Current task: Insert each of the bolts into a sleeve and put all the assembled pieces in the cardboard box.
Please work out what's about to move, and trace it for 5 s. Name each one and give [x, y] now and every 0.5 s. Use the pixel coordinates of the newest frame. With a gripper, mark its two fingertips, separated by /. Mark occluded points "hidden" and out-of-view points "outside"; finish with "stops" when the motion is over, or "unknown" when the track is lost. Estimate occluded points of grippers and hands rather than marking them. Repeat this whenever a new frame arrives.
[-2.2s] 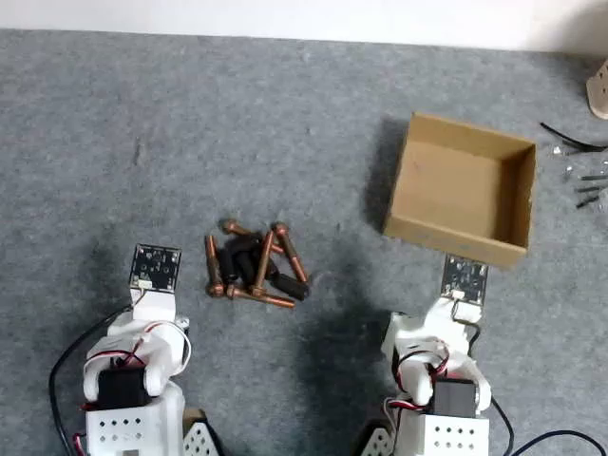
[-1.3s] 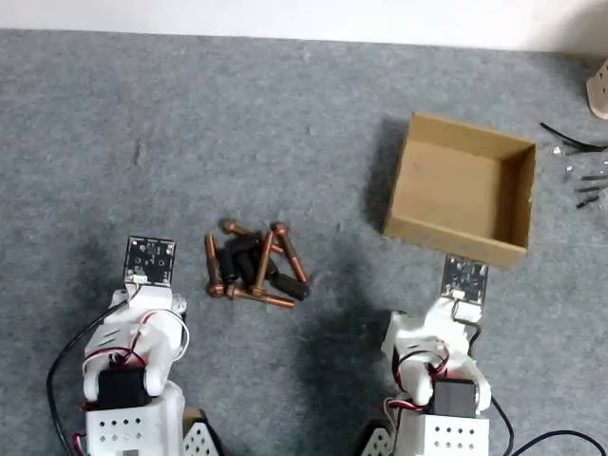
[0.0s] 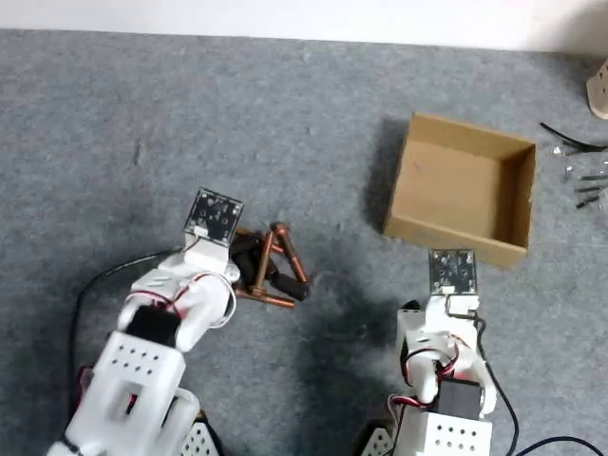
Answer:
copper bolt: [263, 264] [263, 264] [263, 264] hidden hidden hidden [258, 279] stops
copper bolt: [259, 297] [259, 297] [259, 297] [259, 300] [257, 308] [257, 315] stops
black sleeve: [290, 286] [290, 286] [290, 286] hidden hidden hidden hidden hidden [327, 276] [299, 293] [283, 299]
left gripper: [215, 276]/[226, 279] [217, 274]/[228, 277] [196, 266]/[208, 269] [174, 262]/[186, 264] [164, 261]/[177, 261] stops
right gripper: [408, 304]/[417, 303] [373, 295]/[384, 292] [297, 277]/[314, 266] [262, 290]/[284, 274] [264, 298]/[287, 281] [269, 304]/[292, 286] [281, 304]/[298, 290] [294, 289]/[309, 279] [308, 274]/[327, 266] [312, 278]/[326, 271] [294, 285]/[308, 276]

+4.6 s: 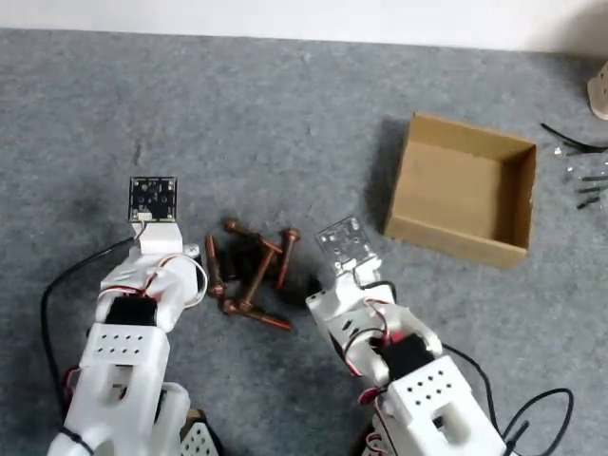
copper bolt: [258, 278] [257, 278] [256, 278] [256, 279] [256, 279] [256, 279] hidden hidden hidden hidden [251, 289]
black sleeve: [293, 297] [281, 299] [272, 301] [271, 302] [270, 304] [270, 304] hidden hidden hidden hidden hidden
left gripper: [164, 261]/[177, 261] [167, 261]/[179, 262] [169, 261]/[181, 262] [169, 261]/[181, 262] [169, 261]/[181, 262] [169, 261]/[181, 262] [163, 261]/[175, 261] [153, 261]/[165, 260] [146, 260]/[158, 259] stops
right gripper: [313, 279]/[325, 273] [289, 287]/[304, 276] [271, 293]/[288, 280] [274, 296]/[290, 283] [280, 296]/[295, 284] [296, 284]/[309, 276] [285, 283]/[300, 274] [256, 289]/[275, 275] [244, 294]/[264, 278] [254, 296]/[272, 282] [265, 298]/[281, 286]

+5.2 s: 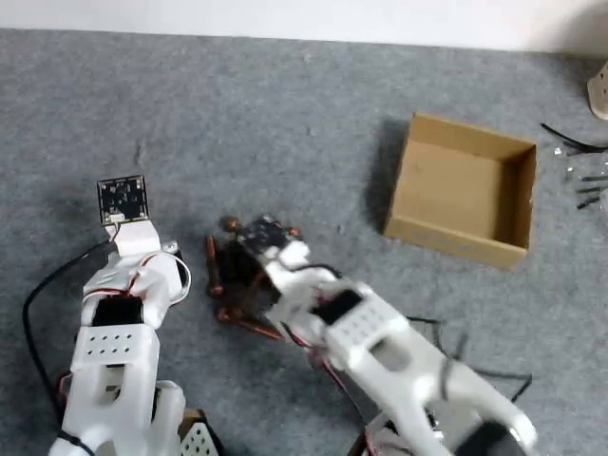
copper bolt: [251, 289] [252, 289] [252, 289] hidden hidden hidden hidden hidden hidden [195, 287] [187, 284]
black sleeve: hidden [315, 286] [316, 287] [325, 283] [331, 284] [341, 282] [350, 278] stops
left gripper: [143, 260]/[158, 258] [185, 262]/[205, 266] [237, 281]/[260, 292] [239, 283]/[260, 294] [242, 285]/[255, 293] [226, 271]/[236, 276] [183, 267]/[195, 270] [165, 274]/[177, 276] [182, 250]/[191, 257] [185, 281]/[184, 292] [174, 273]/[175, 289]
right gripper: [269, 299]/[284, 288] [307, 279]/[323, 272] [308, 280]/[324, 273] [315, 276]/[332, 269] [321, 277]/[338, 271] [331, 275]/[348, 269] [340, 272]/[357, 266] stops

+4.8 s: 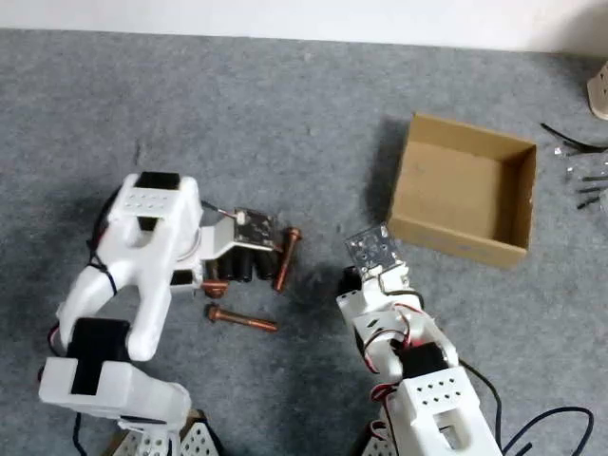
copper bolt: [195, 284] [176, 284] [176, 284] [176, 285] [176, 286] [175, 279] [173, 270] [171, 267] [171, 267] [169, 272] [167, 273]
left gripper: [185, 277]/[185, 290] [158, 267]/[161, 288] [128, 249]/[149, 238] [141, 268]/[162, 258] [154, 286]/[175, 277] [157, 290]/[170, 272] [155, 282]/[163, 260] [146, 278]/[153, 257] [141, 278]/[145, 257] [144, 276]/[147, 263] [145, 276]/[146, 264]

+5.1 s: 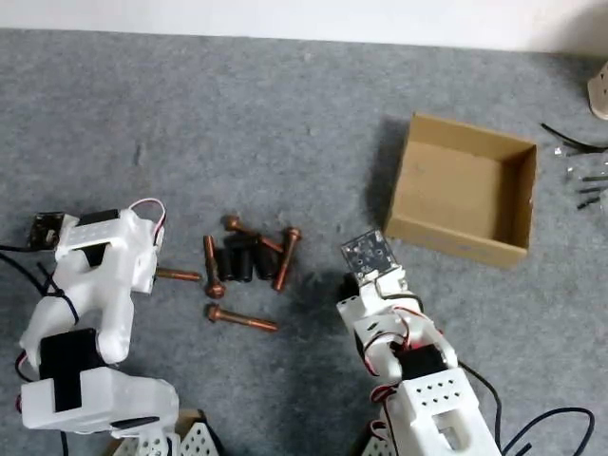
copper bolt: [167, 273] [142, 192] [117, 112] [154, 32] [198, 45] [136, 92] [128, 136] [174, 178] [220, 220] [254, 227] [268, 225]
black sleeve: [352, 284] [354, 262] [356, 239] [356, 235] [346, 237] [343, 237] [337, 241] [328, 247] [319, 253] [313, 254] [309, 249]
left gripper: [144, 276]/[146, 264] [119, 189]/[124, 179] [94, 103]/[102, 93] [129, 19]/[140, 15] [169, 23]/[190, 8] [98, 68]/[127, 51] [91, 114]/[121, 101] [146, 160]/[170, 149] [200, 205]/[219, 197] [236, 211]/[255, 205] [249, 214]/[267, 205]
right gripper: [344, 278]/[361, 272] [345, 258]/[363, 251] [346, 238]/[364, 230] [346, 234]/[365, 226] [334, 237]/[353, 228] [332, 237]/[351, 229] [326, 241]/[345, 232] [317, 246]/[336, 237] [309, 252]/[327, 242] [302, 253]/[320, 243] [297, 247]/[316, 237]

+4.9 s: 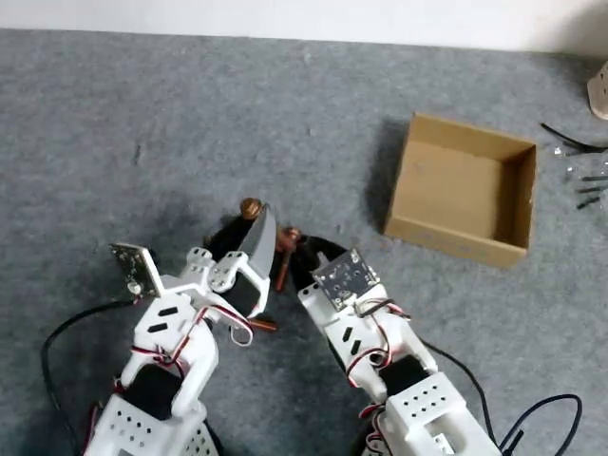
copper bolt: [268, 225] [268, 224] [269, 222] [268, 222] [281, 232] [286, 236] [284, 236] [280, 237] [280, 240] [282, 243] [287, 248]
black sleeve: [307, 252] [316, 240] [318, 258] [312, 266] [311, 269] [307, 275] [304, 280] [302, 282] [302, 282] [303, 284] [304, 287]
left gripper: [249, 214]/[267, 205] [249, 214]/[267, 205] [250, 212]/[268, 203] [248, 207]/[267, 199] [263, 216]/[281, 209] [269, 220]/[287, 213] [268, 219]/[286, 213] [264, 218]/[282, 213] [265, 222]/[282, 217] [267, 225]/[284, 221] [273, 231]/[290, 227]
right gripper: [295, 249]/[313, 239] [305, 237]/[324, 228] [307, 255]/[326, 245] [300, 262]/[318, 251] [299, 266]/[317, 255] [295, 272]/[313, 261] [291, 277]/[309, 266] [290, 279]/[308, 267] [290, 279]/[308, 268] [291, 281]/[309, 270] [293, 285]/[311, 274]

